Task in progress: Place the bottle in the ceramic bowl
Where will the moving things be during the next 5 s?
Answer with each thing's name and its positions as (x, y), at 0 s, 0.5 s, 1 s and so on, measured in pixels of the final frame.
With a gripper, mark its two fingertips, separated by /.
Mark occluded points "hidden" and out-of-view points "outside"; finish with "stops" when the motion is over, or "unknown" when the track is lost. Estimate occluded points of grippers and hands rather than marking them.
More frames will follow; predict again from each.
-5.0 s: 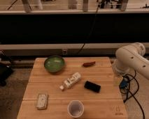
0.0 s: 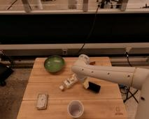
white-labeled plastic bottle: (71, 81) (71, 81) (71, 81) (71, 81) (71, 81) (71, 80) (68, 74) (64, 69) (61, 66) (57, 63) (54, 63)
robot's right gripper: (86, 88)/(75, 78) (84, 89)/(72, 79) (80, 86)/(69, 76) (79, 85)/(67, 76) (76, 84)/(70, 79) (73, 81)/(72, 80) (71, 75)/(71, 75) (67, 70)/(66, 69) (63, 66)/(62, 66) (59, 63)/(59, 62) (59, 65)/(53, 61)

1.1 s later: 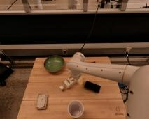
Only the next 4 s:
white-labeled plastic bottle: (71, 81) (71, 81) (71, 81) (71, 79) (68, 73) (64, 68) (60, 65) (57, 62) (54, 63)
robot's right gripper: (80, 85)/(68, 76) (79, 85)/(68, 77) (75, 83)/(71, 80) (73, 79)/(72, 79) (70, 74)/(70, 74) (66, 69)/(66, 69) (62, 65)/(62, 65) (59, 63)/(58, 62) (59, 66)/(52, 61)

